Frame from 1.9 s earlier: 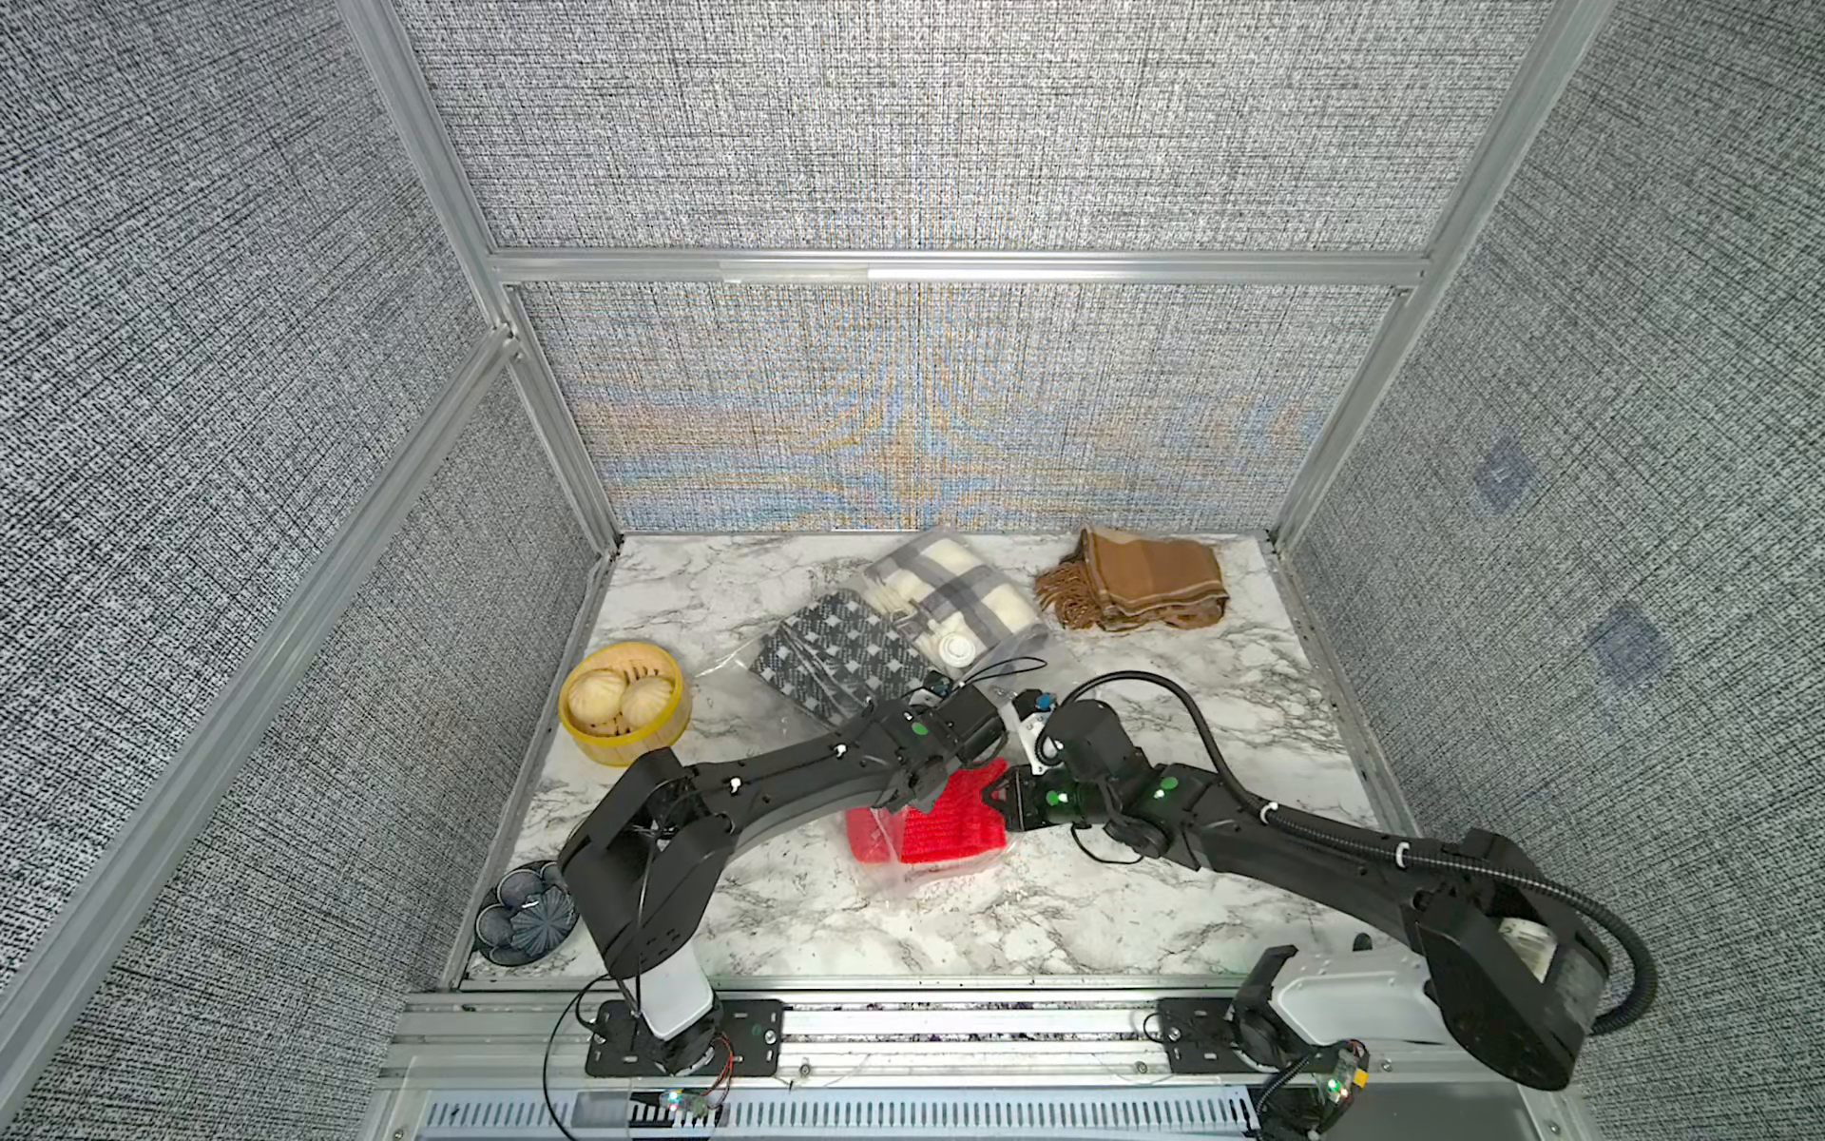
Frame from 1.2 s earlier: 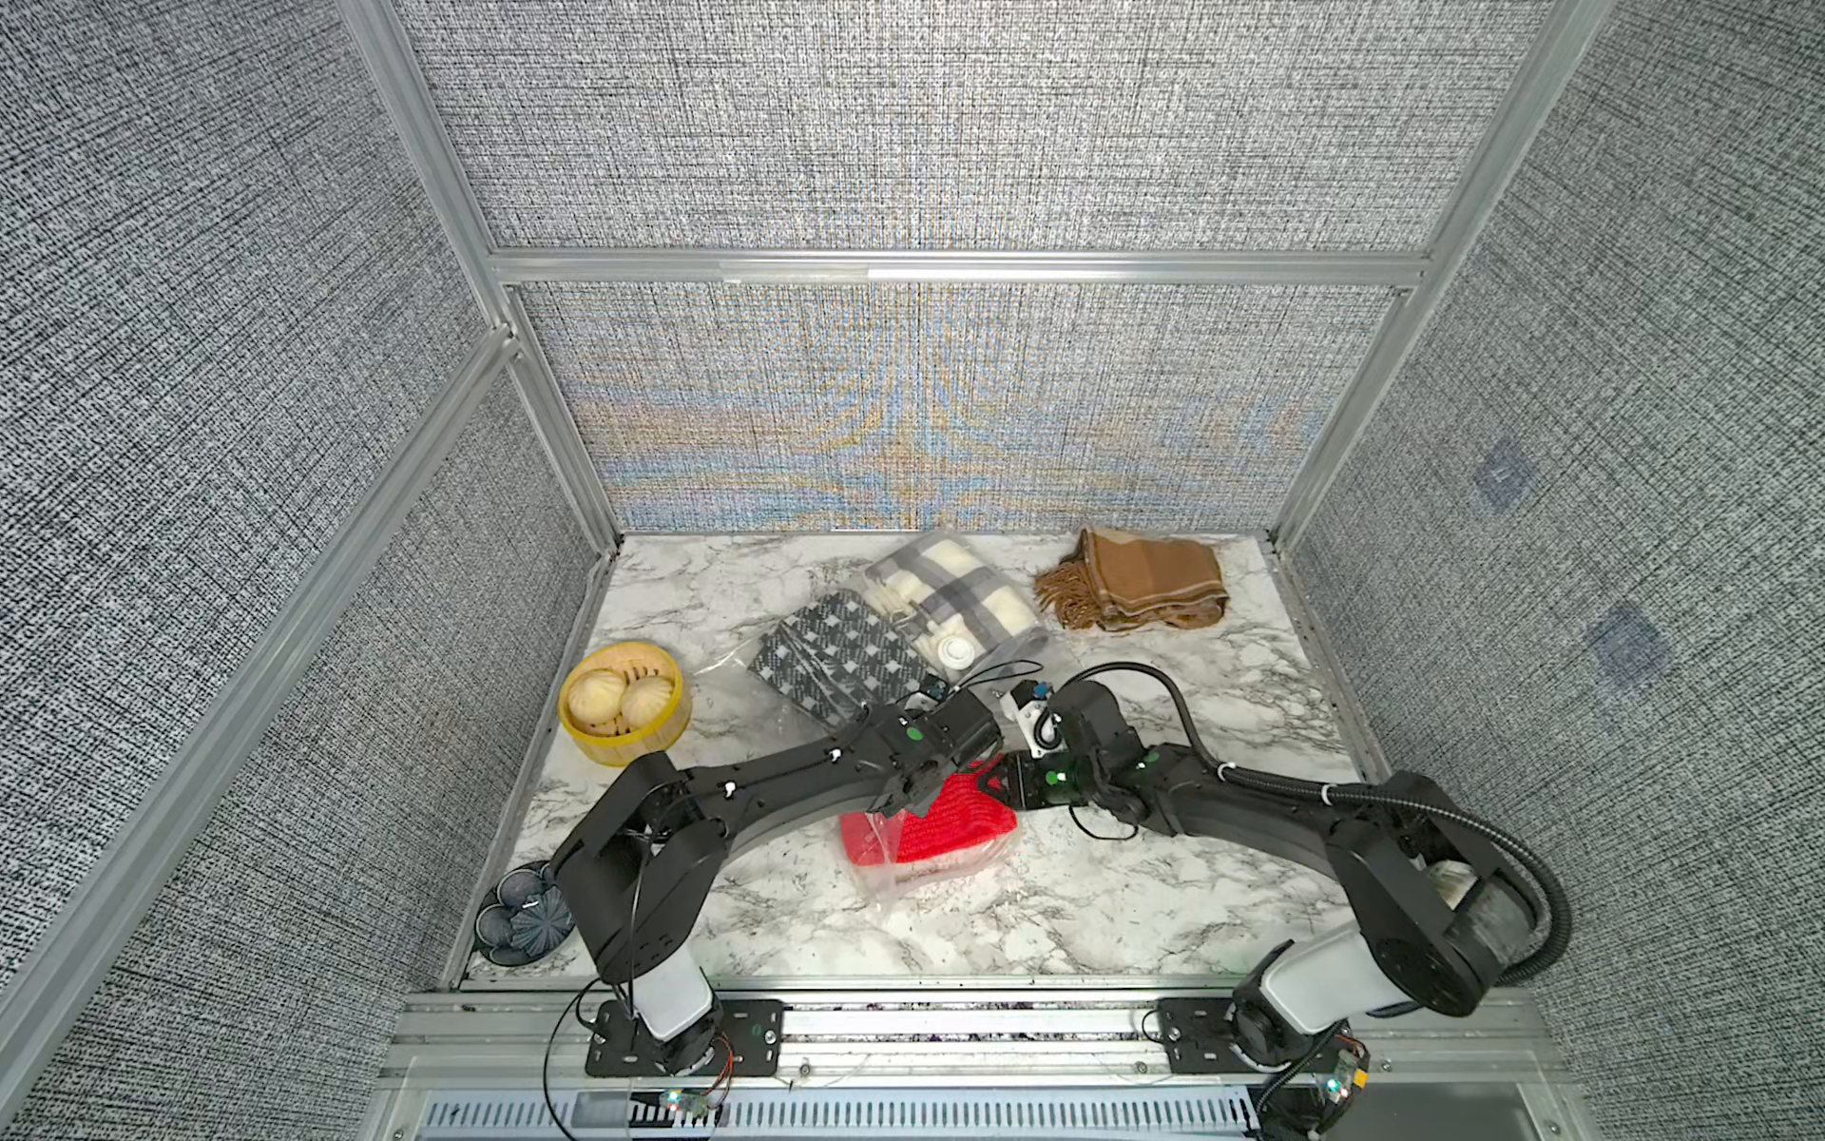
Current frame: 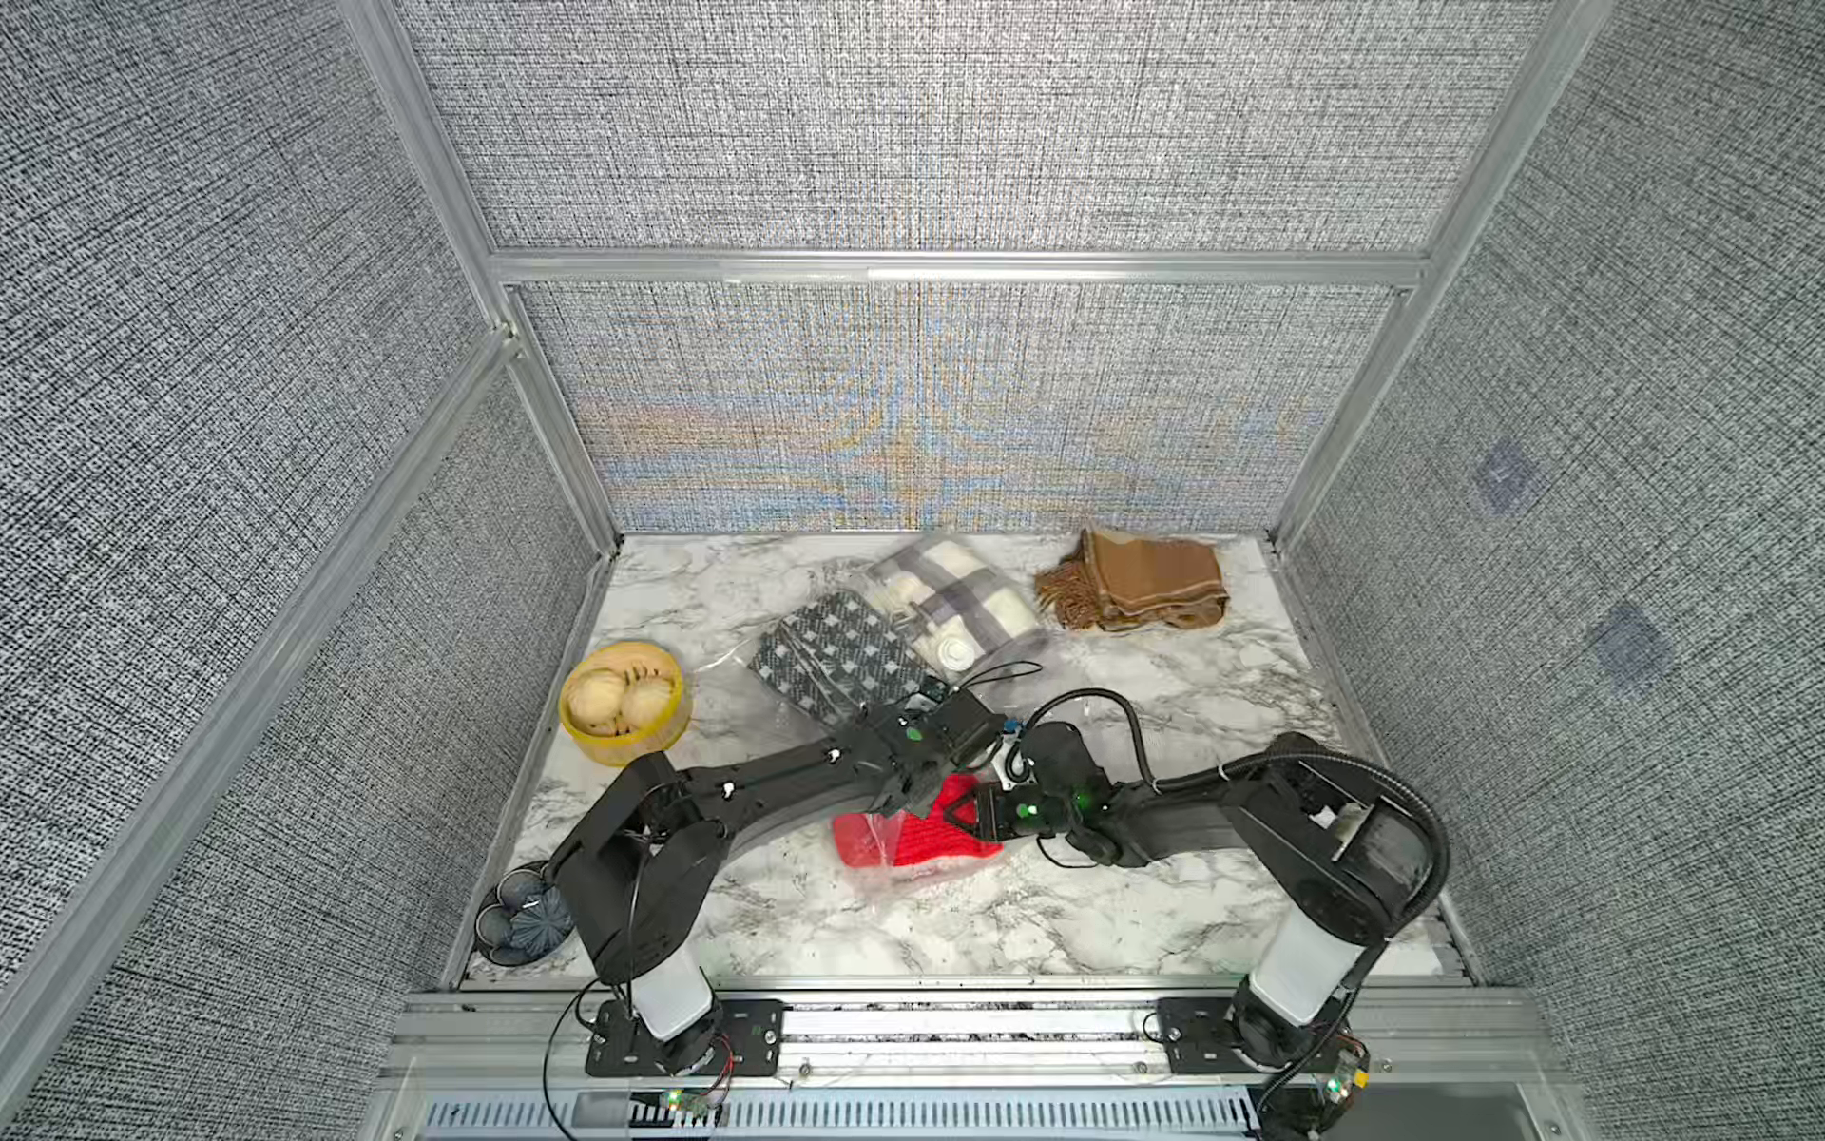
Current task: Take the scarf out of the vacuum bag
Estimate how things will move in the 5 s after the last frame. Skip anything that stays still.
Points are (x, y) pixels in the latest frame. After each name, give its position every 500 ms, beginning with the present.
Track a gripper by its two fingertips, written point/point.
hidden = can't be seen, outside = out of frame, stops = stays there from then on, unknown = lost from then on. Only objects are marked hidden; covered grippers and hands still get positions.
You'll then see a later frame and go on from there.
red knitted scarf: (918, 822) (984, 805) (1050, 788) (1131, 784) (1167, 780) (1183, 776) (1185, 777) (1184, 776) (1188, 759) (1178, 727) (1158, 685)
robot's right gripper: (945, 817)/(956, 815) (1003, 804)/(1006, 805) (1074, 791)/(1077, 792) (1183, 769)/(1186, 770) (1221, 767)/(1225, 769) (1226, 746)/(1258, 762) (1231, 739)/(1294, 769) (1156, 809)/(1207, 845) (1168, 781)/(1187, 800) (1157, 747)/(1161, 751) (1145, 701)/(1149, 703)

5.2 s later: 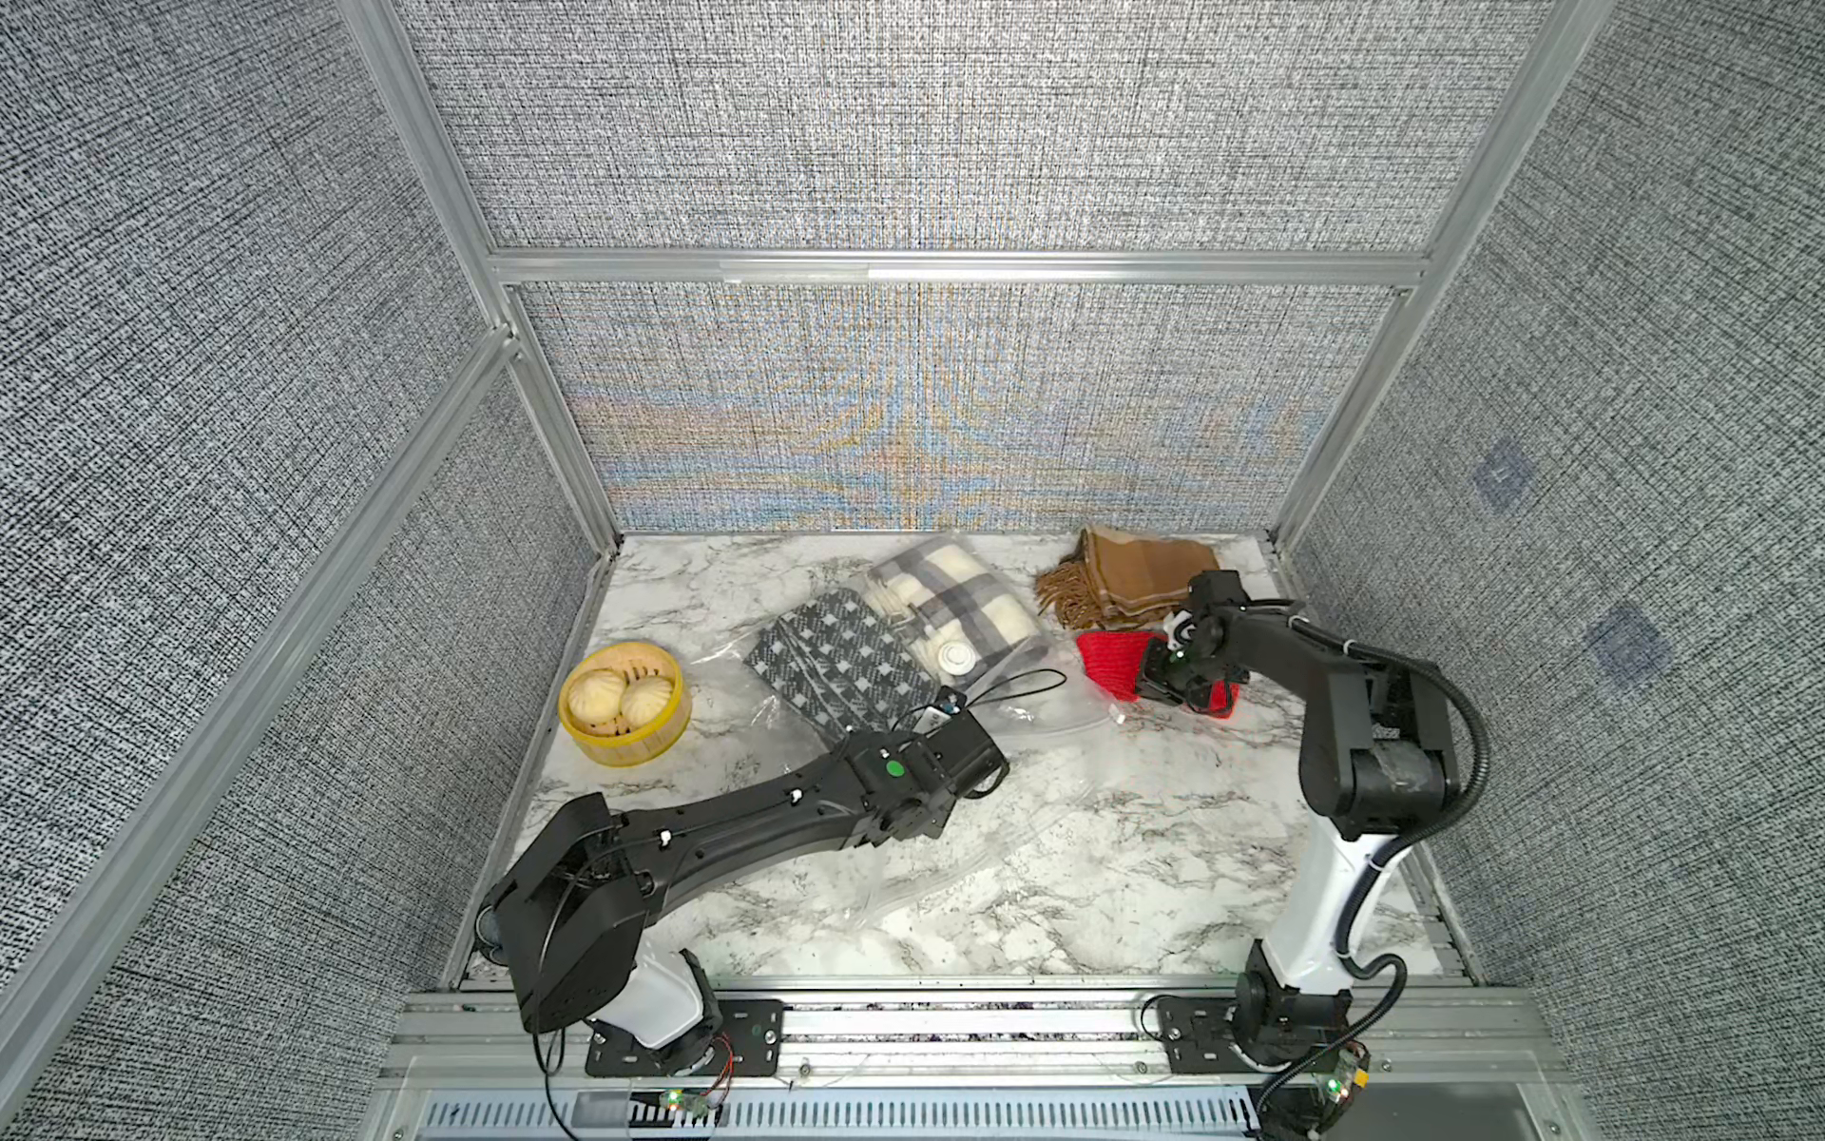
robot's left gripper: (910, 780)/(911, 780) (910, 782)/(912, 782) (908, 775)/(909, 776) (906, 773)/(907, 774) (924, 789)/(926, 790) (929, 782)/(930, 783) (903, 766)/(904, 767) (918, 763)/(919, 764) (936, 735)/(938, 736) stops
robot's right gripper: (1134, 690)/(1137, 691) (1117, 681)/(1136, 690) (1121, 677)/(1151, 693) (1093, 721)/(1153, 740) (1039, 787)/(1079, 782) (1014, 764)/(1056, 766) (966, 676)/(1011, 671) (972, 731)/(1023, 730) (932, 762)/(981, 762) (899, 732)/(946, 736) (923, 750)/(970, 756)

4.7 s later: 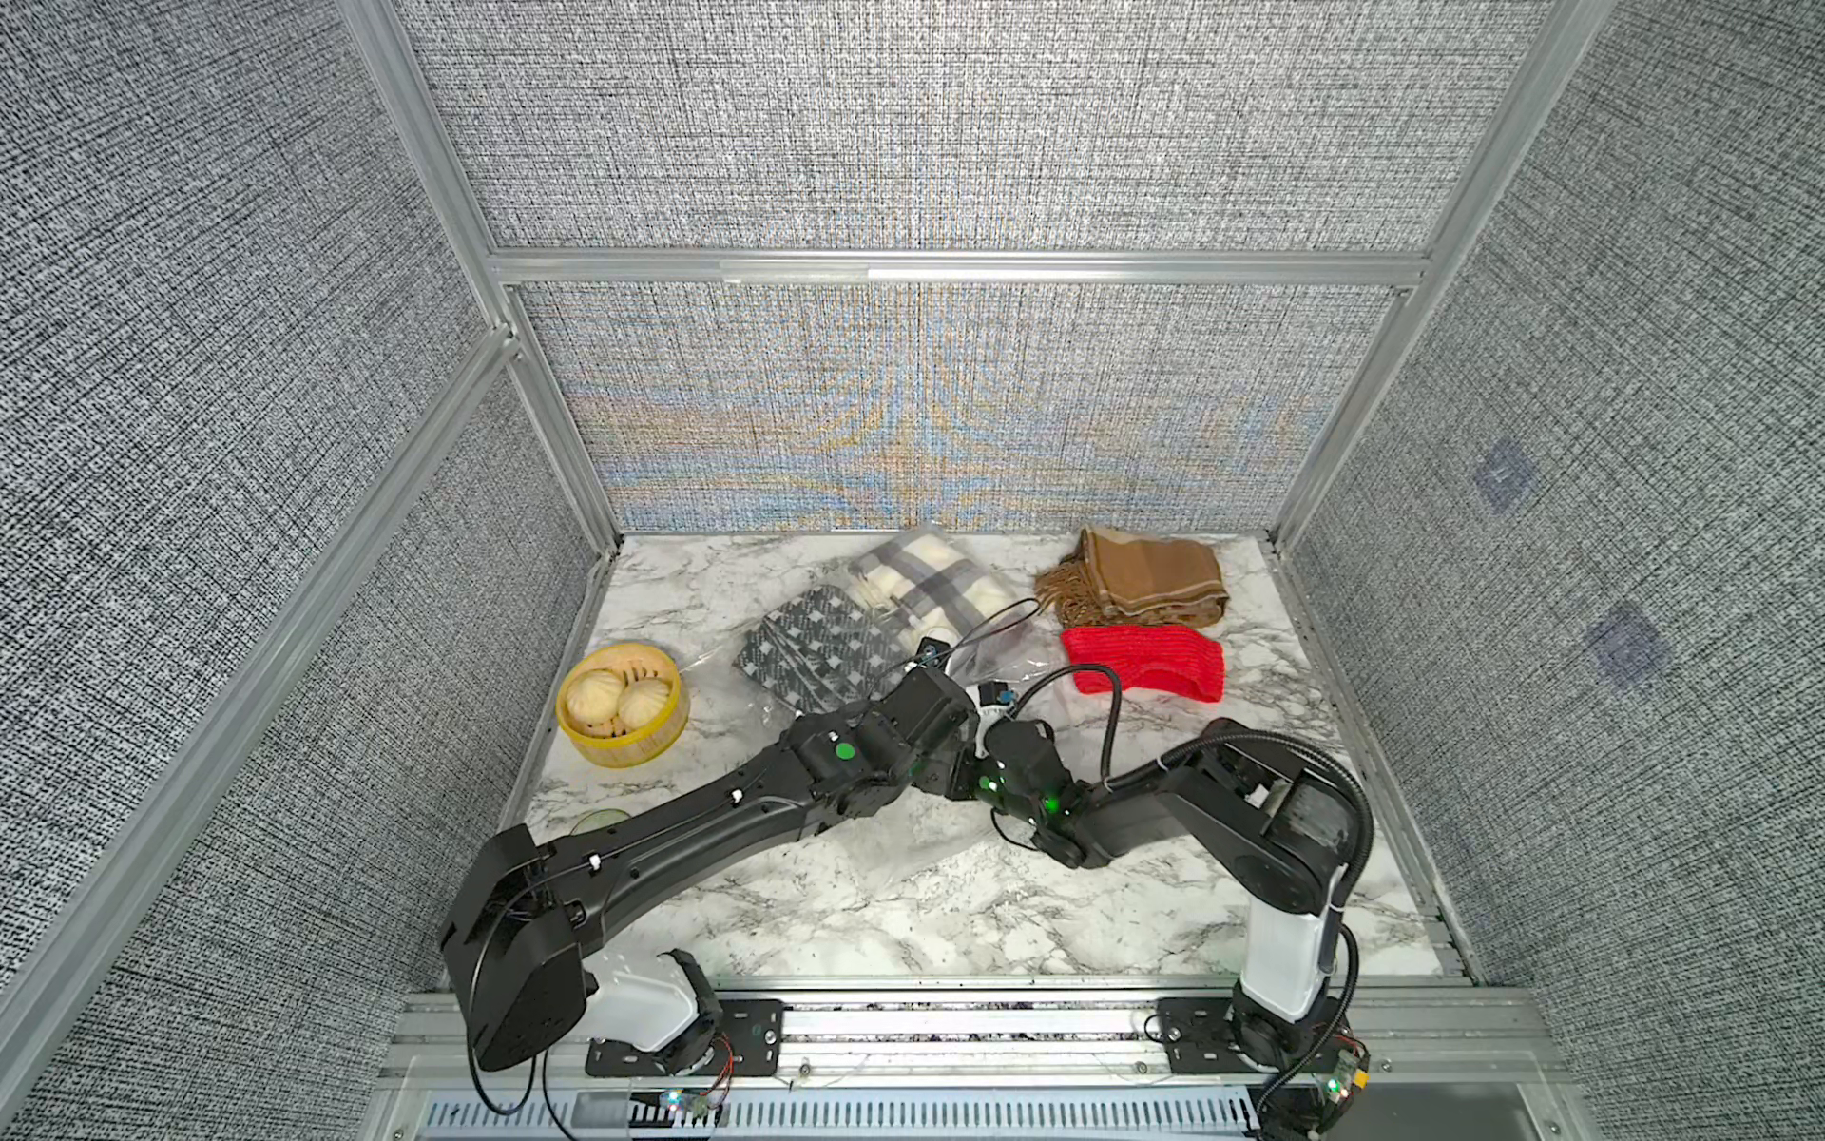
black and white houndstooth scarf: (827, 659) (827, 659) (821, 655) (823, 661) (827, 665) (826, 664) (829, 668) (852, 697) (877, 717) stops
robot's left gripper: (927, 733)/(928, 733) (930, 737)/(931, 737) (926, 734)/(927, 735) (916, 727)/(918, 727) (912, 726)/(914, 726) (913, 725)/(914, 726) (909, 727)/(910, 728) stops
robot's right gripper: (905, 749)/(952, 751) (912, 730)/(958, 738) (892, 717)/(905, 719) (913, 730)/(915, 730) (903, 720)/(937, 724) (887, 719)/(929, 724) (907, 716)/(910, 716) (942, 735)/(945, 735) (979, 736)/(981, 737) (954, 766)/(999, 773) (944, 770)/(951, 771)

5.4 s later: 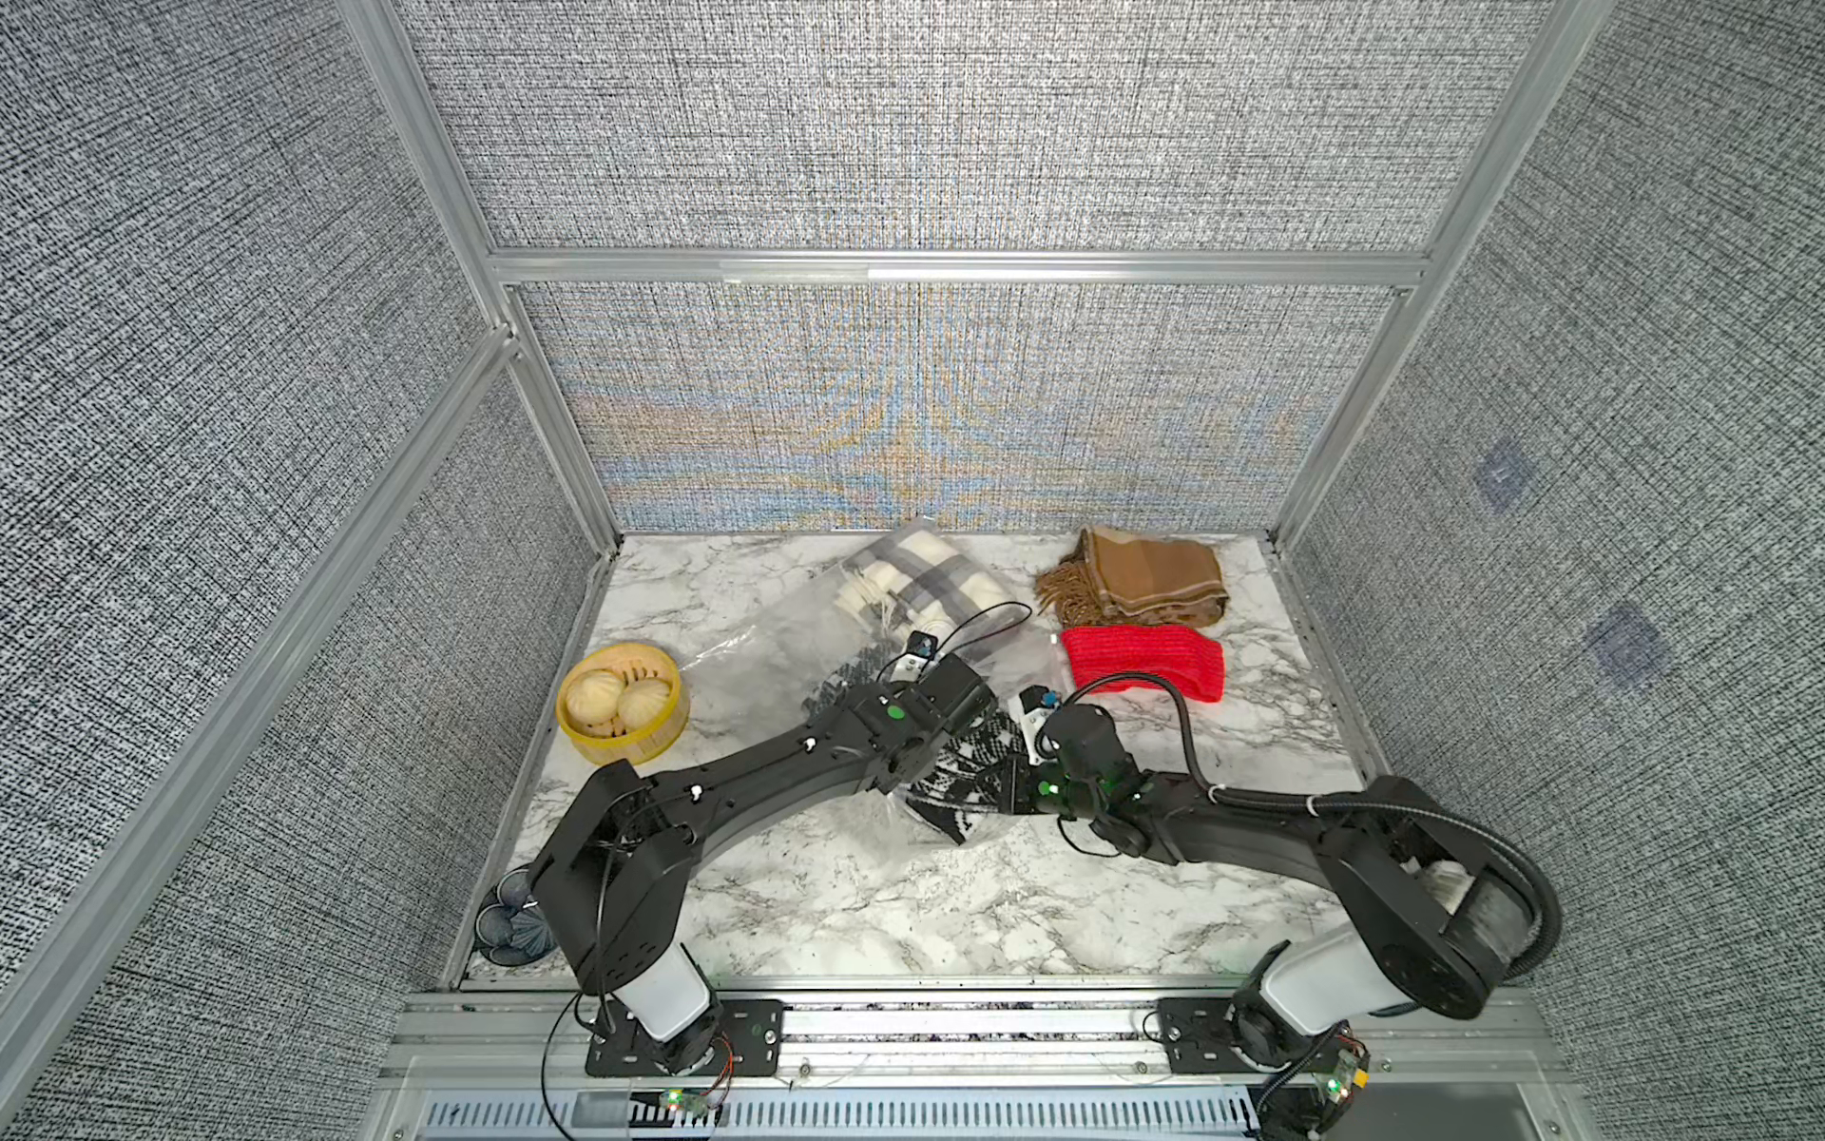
black and white houndstooth scarf: (915, 742) (992, 764) (1046, 770) (1093, 770) (1107, 765) (1055, 739) (1091, 748) (1112, 750) stops
robot's right gripper: (979, 777)/(982, 777) (1048, 782)/(1051, 783) (1140, 789)/(1145, 790) (1195, 777)/(1200, 778) (1203, 770)/(1208, 772) (1132, 734)/(1137, 735) (1181, 753)/(1186, 755) (1201, 745)/(1212, 749) (1182, 712)/(1256, 744) (1148, 762)/(1196, 801) (1120, 804)/(1157, 844)

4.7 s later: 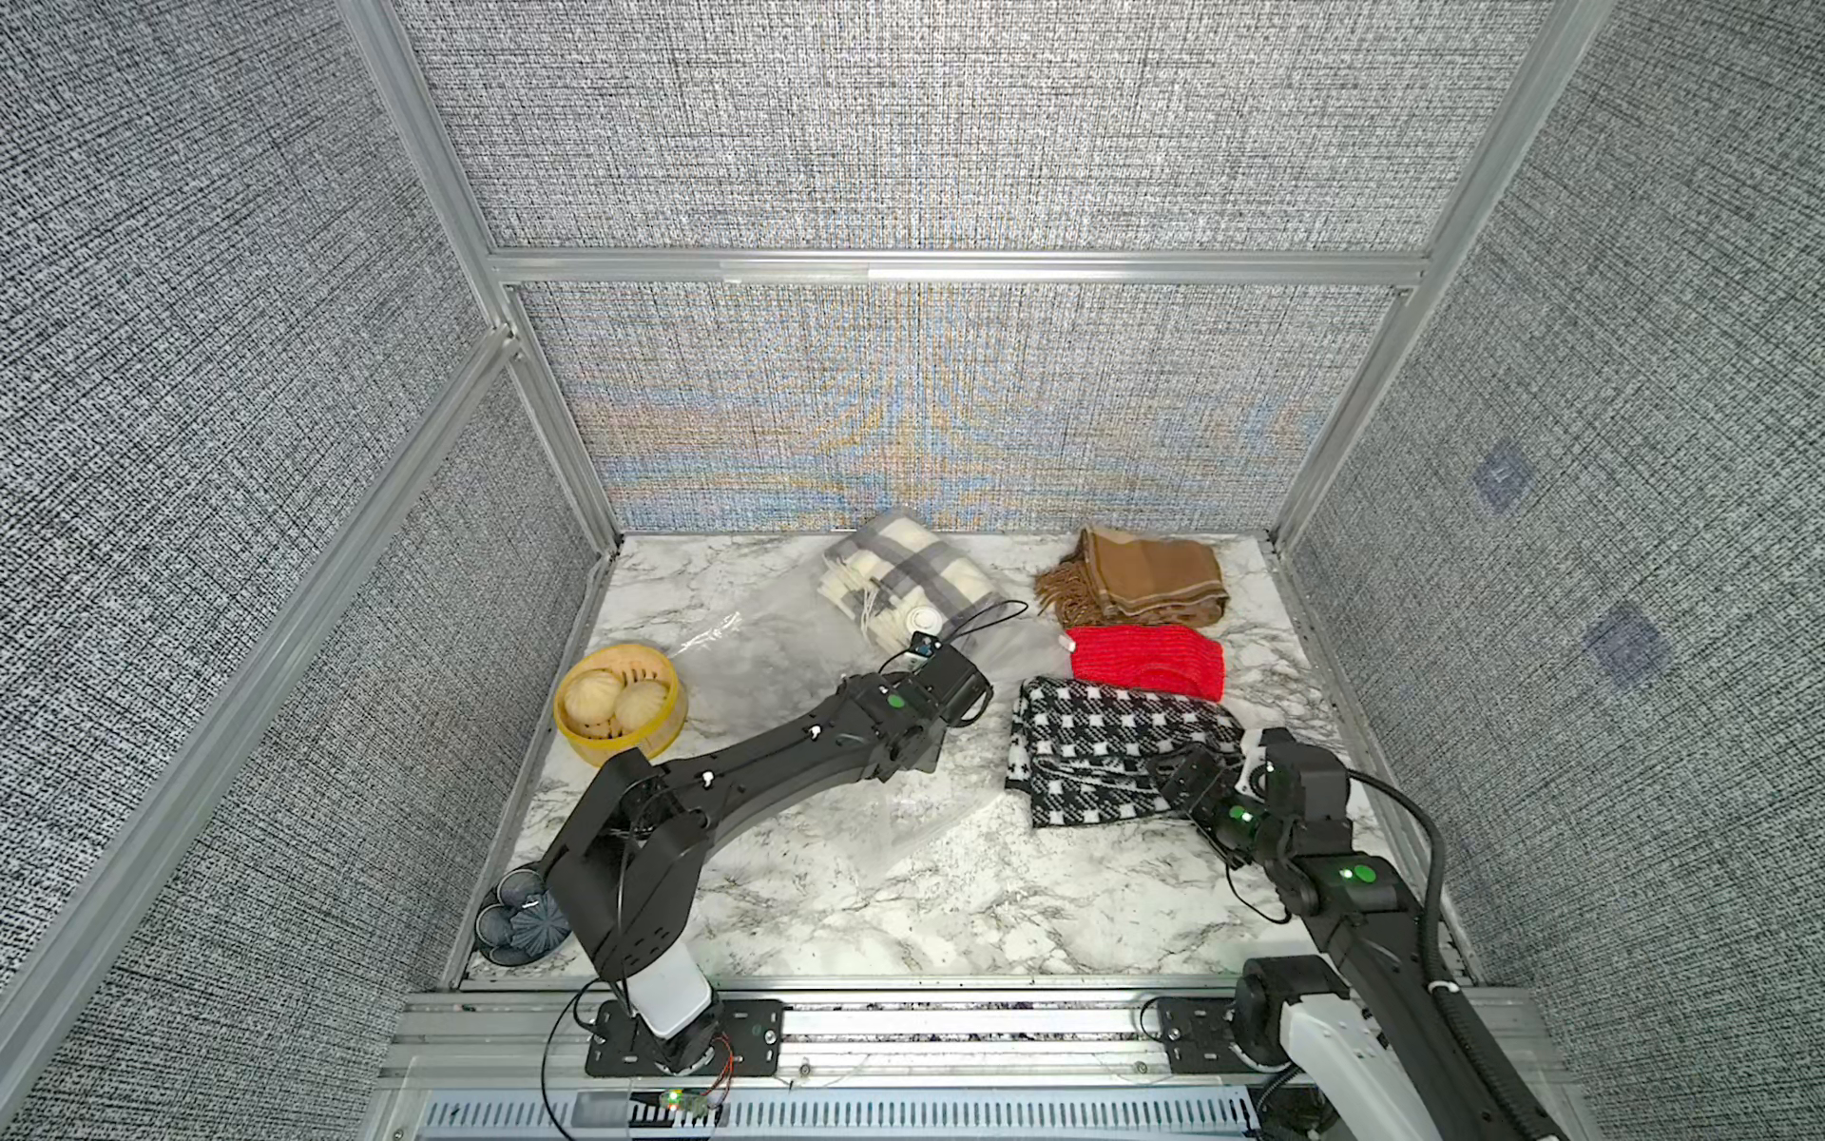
black and white houndstooth scarf: (1123, 753) (1126, 753) (1142, 758) (1169, 761) (1200, 751) (1187, 723) stops
robot's right gripper: (1149, 764)/(1189, 808) (1098, 802)/(1132, 834) (1111, 794)/(1113, 796) (1166, 807)/(1167, 809) (1193, 792)/(1195, 794) (1178, 756)/(1179, 758) (1183, 741)/(1196, 752) (1178, 739)/(1224, 774) (1067, 759)/(1121, 769) (934, 748)/(969, 743) (915, 704)/(955, 705)

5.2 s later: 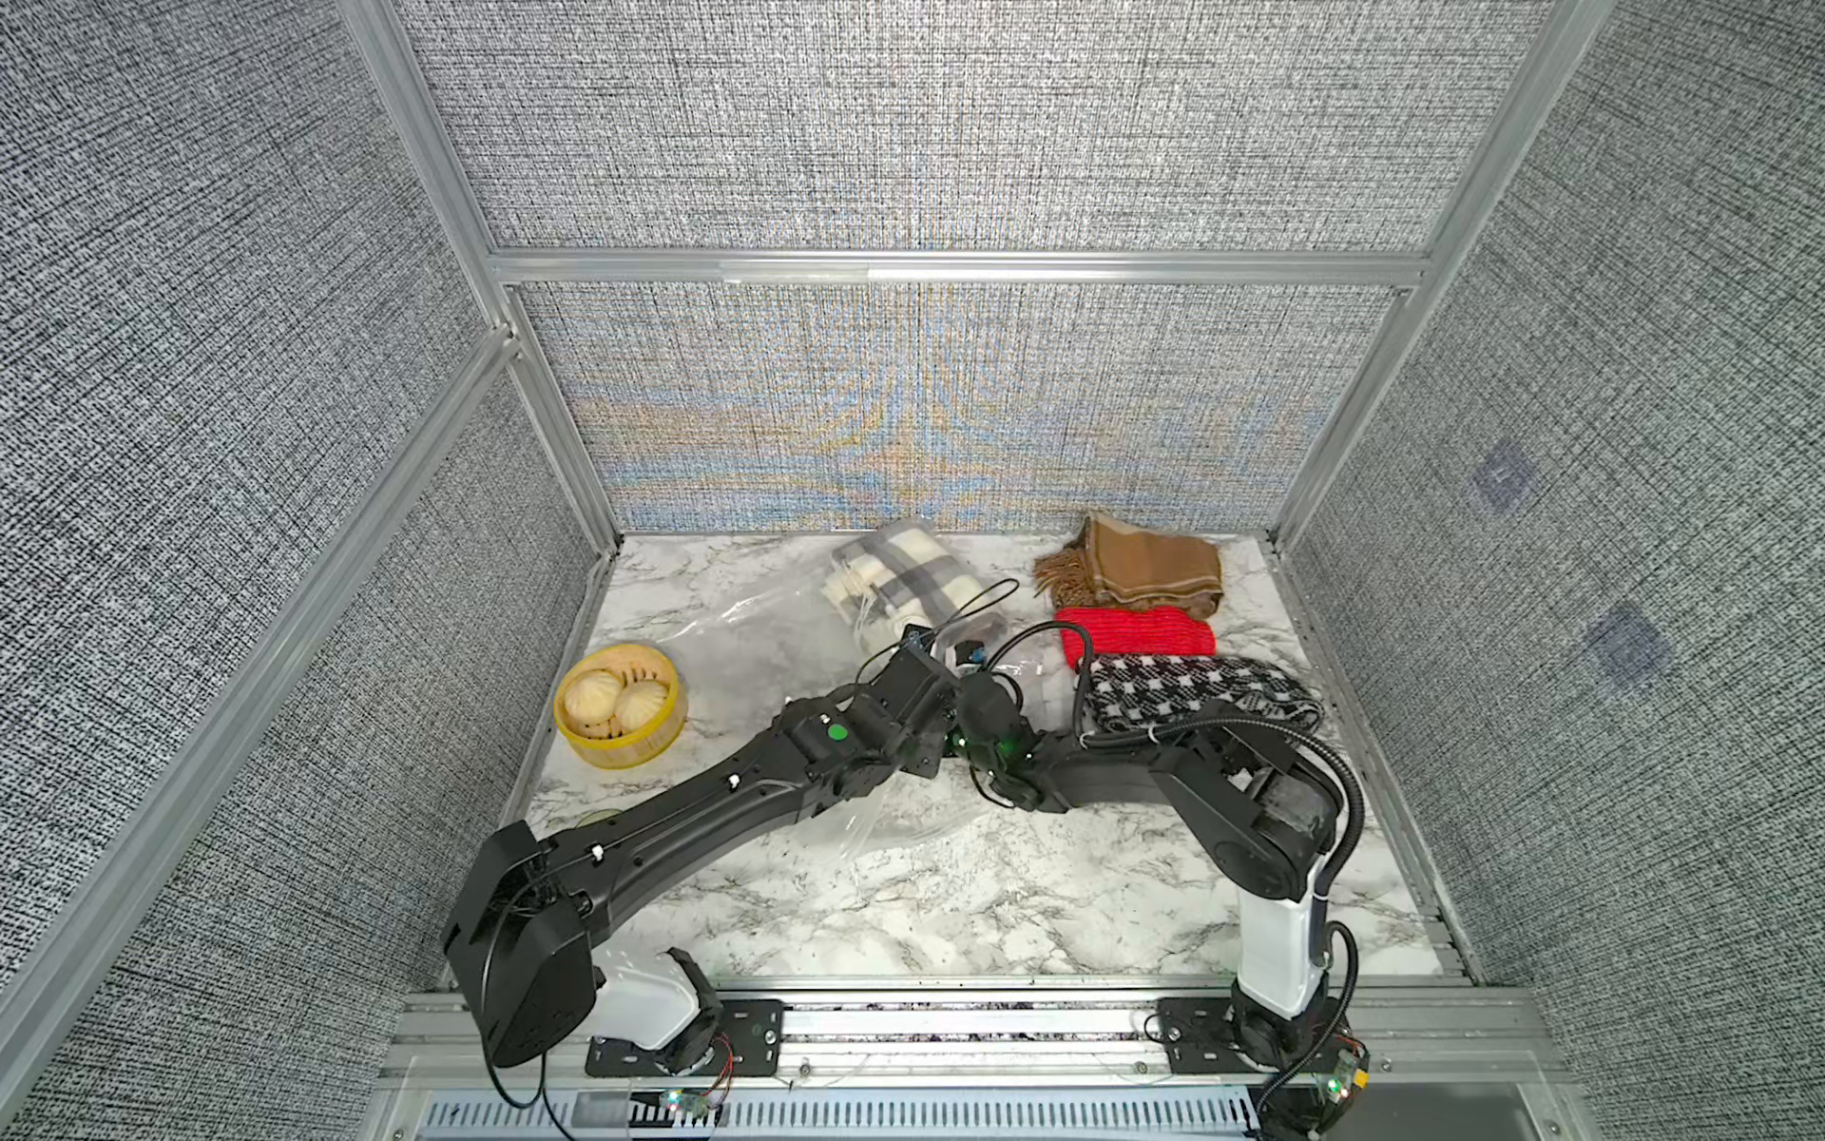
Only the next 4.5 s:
cream and grey plaid scarf: (910, 590) (910, 593) (907, 590) (903, 598) (900, 605) (893, 626) stops
robot's right gripper: (900, 709)/(951, 710) (884, 672)/(940, 677) (908, 642)/(952, 664) (902, 649)/(906, 652) (914, 662)/(916, 663) (906, 691)/(909, 692) (920, 733)/(953, 739) (933, 720)/(985, 734) (931, 707)/(980, 724) (917, 692)/(964, 709)

